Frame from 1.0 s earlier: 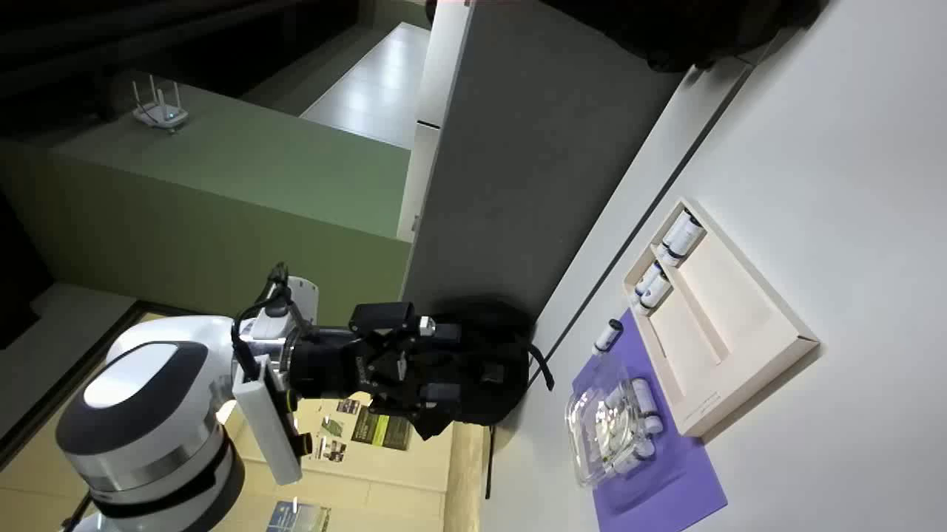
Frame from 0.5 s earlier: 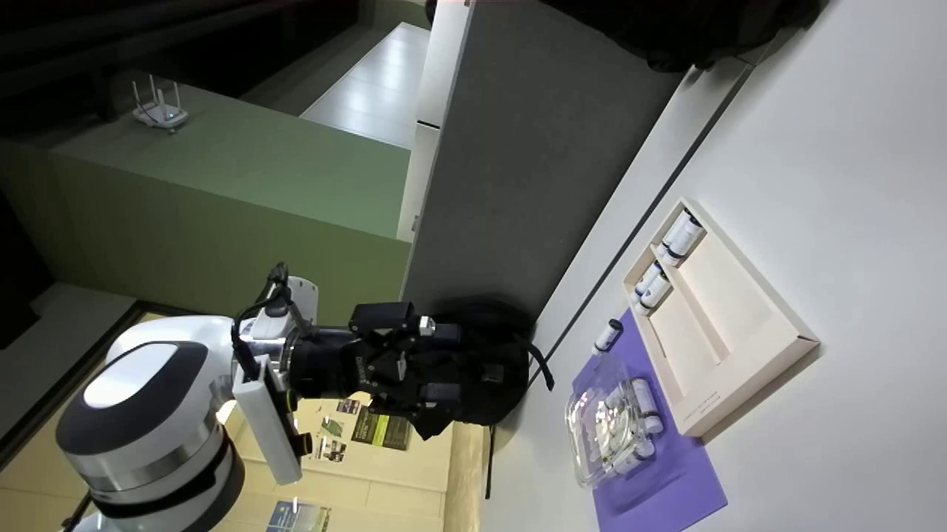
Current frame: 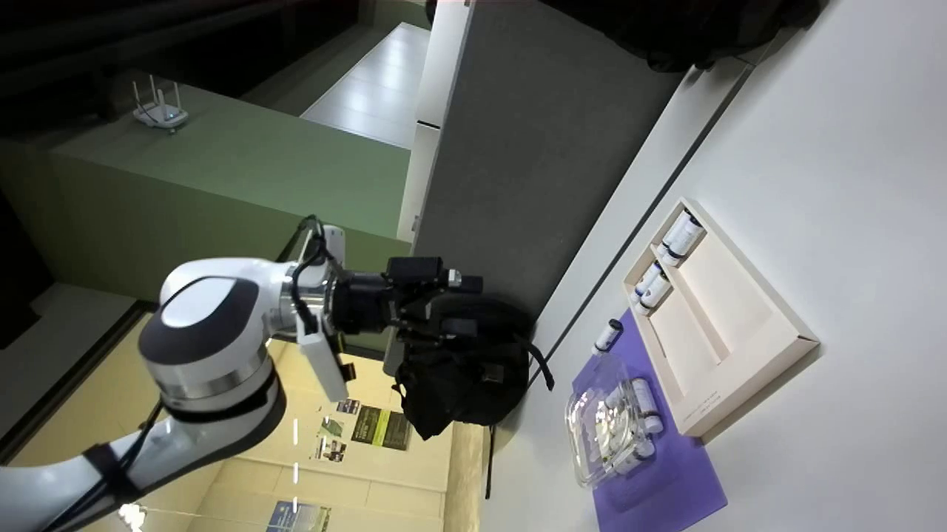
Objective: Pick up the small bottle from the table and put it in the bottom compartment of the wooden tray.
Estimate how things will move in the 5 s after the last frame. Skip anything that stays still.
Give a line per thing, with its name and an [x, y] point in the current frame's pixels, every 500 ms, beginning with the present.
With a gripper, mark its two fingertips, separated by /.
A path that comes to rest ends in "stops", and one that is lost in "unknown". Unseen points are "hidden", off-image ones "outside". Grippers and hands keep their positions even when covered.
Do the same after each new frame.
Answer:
small white bottle with black cap: [608, 337] [608, 337] [608, 337] [608, 337] [608, 337] [608, 337] [608, 337] [608, 337] [605, 331] [600, 319] [595, 308]
black robot gripper: [482, 284]/[476, 328] [538, 273]/[521, 295] [537, 270]/[519, 282] [536, 274]/[518, 280] [541, 290]/[525, 294] [546, 305]/[531, 308] [569, 319]/[554, 320] [601, 332]/[587, 329] [614, 332]/[601, 328] [610, 320]/[599, 315] [607, 308]/[597, 303]

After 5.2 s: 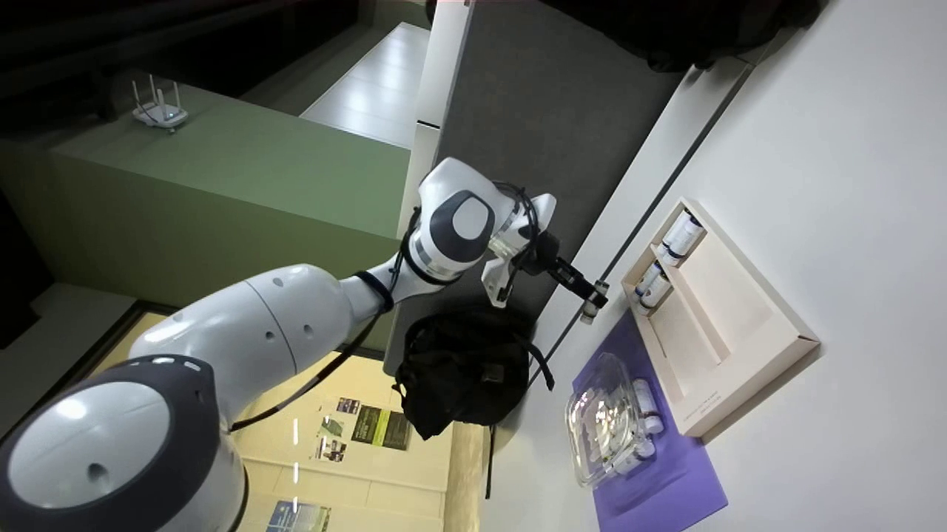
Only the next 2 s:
small white bottle with black cap: [593, 303] [604, 297] [616, 292] [634, 299] [654, 309]
black robot gripper: [605, 303]/[596, 299] [618, 299]/[607, 294] [630, 295]/[619, 290] [649, 304]/[636, 299] [669, 315]/[654, 309]

